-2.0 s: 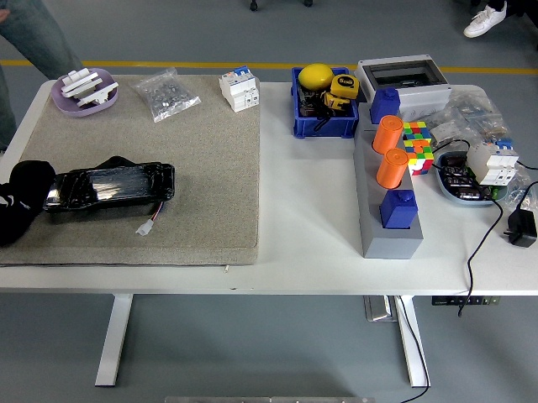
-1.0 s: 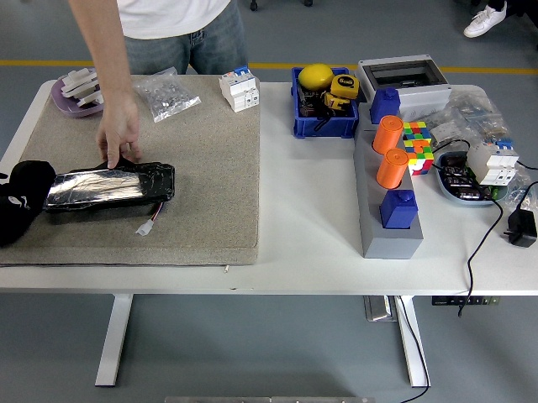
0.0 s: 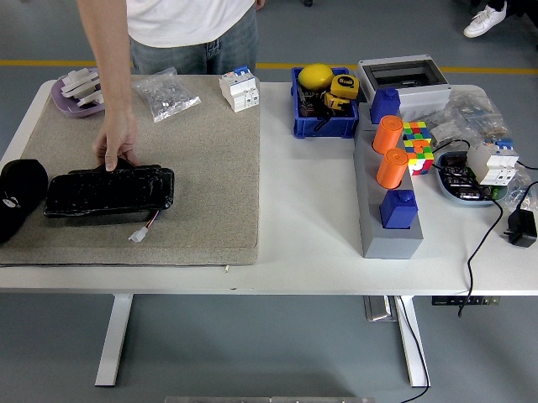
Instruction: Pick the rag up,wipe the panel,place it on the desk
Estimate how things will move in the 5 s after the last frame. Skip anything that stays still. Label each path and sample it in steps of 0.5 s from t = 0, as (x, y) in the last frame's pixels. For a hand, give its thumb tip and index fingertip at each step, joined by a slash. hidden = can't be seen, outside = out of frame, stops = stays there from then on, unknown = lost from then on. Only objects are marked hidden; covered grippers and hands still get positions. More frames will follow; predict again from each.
black rag: (14, 199) (0, 182) (18, 178) (31, 189) (59, 188) (96, 189) (130, 190) (134, 190) (103, 190) (58, 192) (25, 198)
robot hand: (15, 200)/(8, 182) outside (22, 179)/(19, 160) (41, 186)/(41, 167) (69, 186)/(71, 166) (105, 188)/(109, 168) (138, 189)/(144, 171) (141, 190)/(147, 171) (111, 191)/(115, 170) (68, 192)/(69, 171) (38, 197)/(36, 176)

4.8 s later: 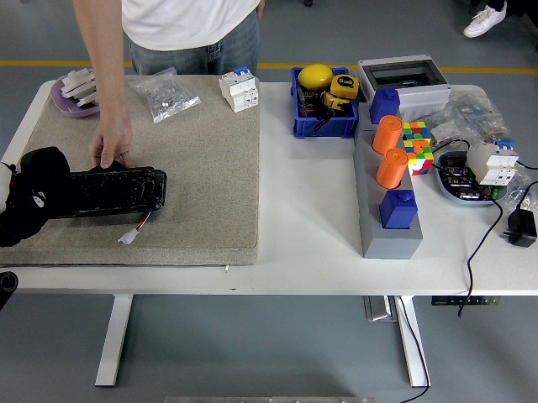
black rag: (29, 196) (19, 200) (63, 194) (107, 190) (143, 194) (138, 193) (99, 192) (56, 196) (31, 199) (35, 196) (77, 192)
robot hand: (42, 196)/(40, 175) (32, 198)/(30, 177) (74, 193)/(75, 173) (115, 190)/(119, 171) (150, 195)/(157, 177) (146, 196)/(152, 176) (109, 194)/(110, 172) (69, 196)/(65, 174) (44, 199)/(39, 176) (46, 196)/(43, 174) (87, 193)/(88, 172)
human hand on the right: (261, 10)/(259, 18) (261, 10)/(259, 18) (259, 6)/(258, 12) (256, 5)/(256, 10) (246, 13)/(250, 21) outside outside outside outside outside outside

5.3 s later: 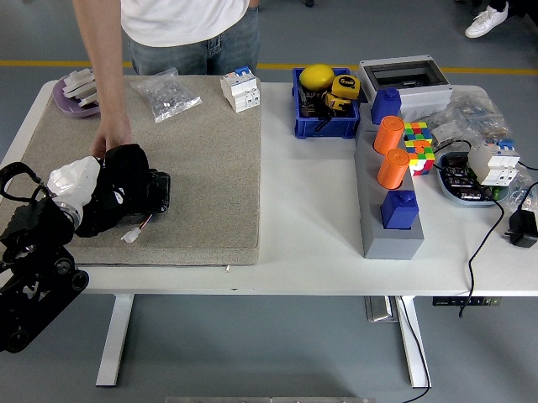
black rag: (112, 191) (148, 192) (134, 191) (93, 189) (48, 194) (14, 200) (3, 202) (10, 200) (13, 203) (13, 208) (13, 208)
robot hand: (122, 192)/(124, 171) (156, 195)/(162, 175) (142, 193)/(147, 173) (104, 191)/(105, 169) (60, 195)/(57, 173) (23, 201)/(18, 181) (9, 203)/(4, 184) (18, 200)/(13, 181) (22, 203)/(18, 184) (23, 208)/(16, 189) (22, 206)/(11, 188)
human hand on the left: (108, 168)/(126, 165) (109, 167)/(125, 165) (108, 167)/(125, 165) (107, 169)/(125, 166) (106, 169)/(126, 167) (109, 166)/(129, 165) (112, 112)/(132, 115) (113, 33)/(131, 42) outside outside outside

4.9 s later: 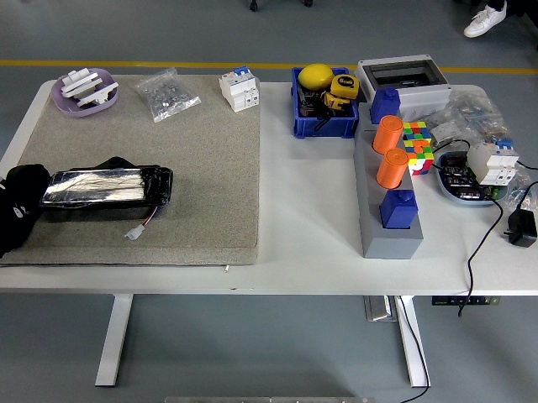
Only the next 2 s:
robot hand: (23, 209)/(13, 188) (20, 196)/(5, 187) (9, 178)/(7, 171) (1, 165)/(6, 149) (2, 162)/(3, 136)

